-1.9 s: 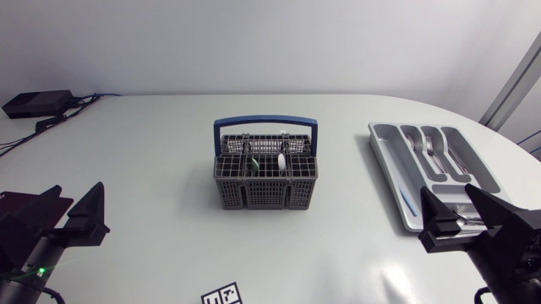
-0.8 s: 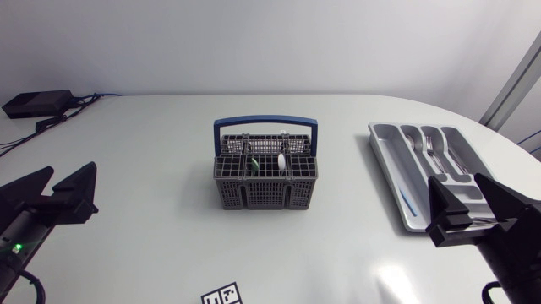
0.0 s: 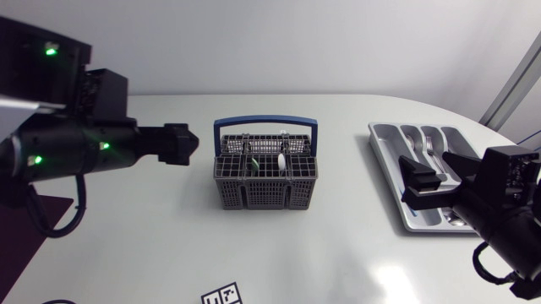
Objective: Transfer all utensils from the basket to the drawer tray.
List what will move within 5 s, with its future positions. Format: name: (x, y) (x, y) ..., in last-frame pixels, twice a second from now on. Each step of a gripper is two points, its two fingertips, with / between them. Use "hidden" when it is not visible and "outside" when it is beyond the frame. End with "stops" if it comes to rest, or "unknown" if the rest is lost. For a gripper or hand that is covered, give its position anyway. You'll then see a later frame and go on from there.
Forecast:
robot's left gripper: (156, 140)/(200, 141) (217, 145)/(257, 148) (257, 152)/(293, 158) (271, 157)/(293, 159) (277, 164)/(290, 165) (281, 163)/(288, 164) (283, 163)/(287, 163) (282, 159)/(285, 159) (285, 134)/(288, 134) (279, 144)/(291, 144) (272, 157)/(284, 158)
robot's right gripper: (397, 159)/(443, 156) (356, 161)/(397, 154) (331, 172)/(365, 164) (326, 174)/(360, 164) (323, 174)/(356, 163) (321, 176)/(354, 164) (320, 178)/(353, 166) (318, 180)/(352, 167) stops

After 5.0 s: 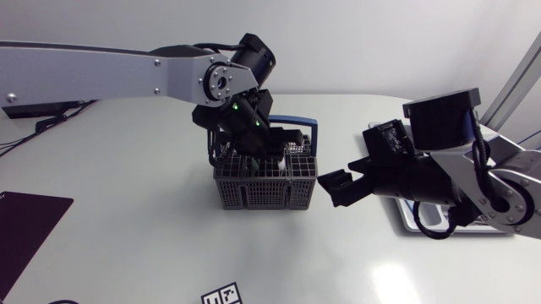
white plastic spoon: (281, 172) (281, 172) hidden hidden hidden (293, 160) (303, 198) (314, 241) (318, 253) stops
robot's left gripper: (272, 157)/(284, 158) (281, 161)/(286, 162) (284, 164)/(284, 164) (286, 150)/(286, 150) (288, 129)/(289, 129) (290, 125)/(290, 125) (308, 195)/(308, 195) (313, 243)/(313, 243) (314, 260)/(314, 260) (315, 263)/(315, 263) (319, 222)/(328, 245)
robot's right gripper: (316, 182)/(349, 168) (316, 185)/(349, 171) (316, 184)/(349, 171) (317, 187)/(350, 173) (317, 186)/(350, 172) (321, 187)/(352, 162) (319, 238)/(334, 196) (320, 294)/(319, 240) (319, 281)/(318, 249) (314, 274)/(313, 257) (311, 270)/(311, 269)

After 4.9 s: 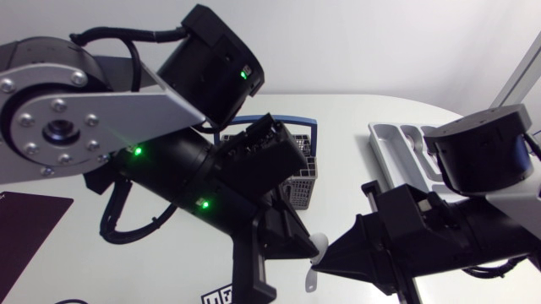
white plastic spoon: (316, 260) (330, 233) (413, 185) (480, 185) (477, 210) (477, 219) stops
robot's left gripper: (316, 252)/(318, 258) (281, 119)/(317, 136) (246, 125)/(283, 139) (233, 131)/(269, 145) (229, 139)/(264, 154) (225, 144)/(260, 160) (225, 151)/(260, 165) (218, 152)/(253, 163) (218, 153)/(252, 163) (229, 157)/(261, 161) (255, 156)/(292, 157)
robot's right gripper: (311, 270)/(311, 268) (328, 239)/(328, 239) (409, 190)/(409, 189) (477, 194)/(477, 194) (486, 209)/(487, 208) (480, 229)/(492, 208) (442, 220)/(465, 195) (362, 200)/(386, 171) (313, 202)/(337, 173) (302, 201)/(326, 173) (305, 206)/(329, 179)

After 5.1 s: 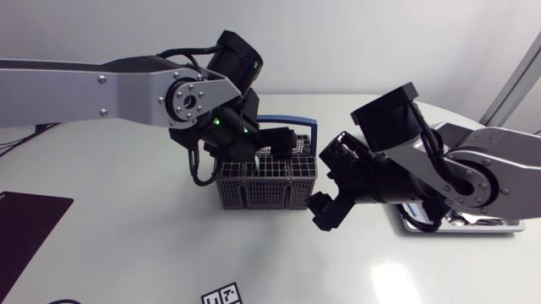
green plastic spoon: (257, 172) (257, 172) (257, 172) (256, 173) (254, 174) (253, 173) (250, 165) (248, 158) (249, 155) (251, 157) (262, 171)
robot's left gripper: (255, 157)/(293, 157) (248, 151)/(286, 146) (251, 150)/(267, 149) (253, 161)/(259, 161) (253, 163)/(257, 163) (257, 163)/(258, 163) (256, 152)/(256, 152) (252, 148)/(252, 148) (254, 147)/(254, 147) (246, 140)/(246, 140) (265, 175)/(265, 175)
robot's right gripper: (306, 206)/(330, 178) (307, 208)/(331, 181) (307, 209)/(331, 182) (308, 212)/(331, 185) (308, 212)/(332, 185) (308, 213)/(331, 186) (308, 213)/(331, 187) (307, 216)/(330, 188) (307, 218)/(329, 189) (311, 225)/(330, 194) (314, 232)/(330, 189)

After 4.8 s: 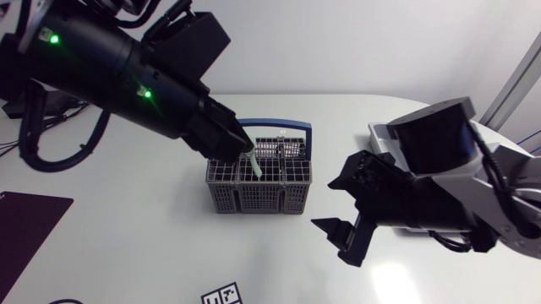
green plastic spoon: (253, 158) (285, 201) (312, 237) (316, 245) (317, 246) (328, 231) (389, 198) (451, 191) (481, 201) (475, 216) (477, 214)
robot's left gripper: (251, 149)/(251, 149) (295, 213)/(295, 213) (312, 241)/(312, 241) (315, 246)/(316, 246) (317, 242)/(317, 242) (302, 174)/(339, 205) (244, 130)/(286, 138) (215, 121)/(257, 124) (208, 125)/(250, 129) (202, 131)/(244, 136) (187, 143)/(229, 147)
robot's right gripper: (311, 226)/(330, 188) (322, 267)/(331, 213) (316, 275)/(321, 224) (309, 260)/(311, 234) (306, 254)/(306, 251) (316, 243)/(316, 243) (383, 203)/(383, 203) (473, 189)/(473, 189) (491, 208)/(491, 208) (482, 225)/(499, 204) (471, 212)/(501, 184)

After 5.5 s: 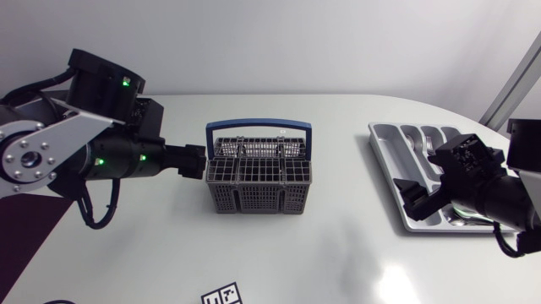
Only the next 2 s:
robot's left gripper: (168, 155)/(208, 160) (153, 166)/(192, 173) (125, 168)/(166, 176) (97, 175)/(141, 184) (79, 178)/(126, 184)
robot's right gripper: (392, 184)/(428, 161) (366, 193)/(404, 175) (390, 183)/(435, 168) (410, 187)/(459, 176) (422, 188)/(471, 185)

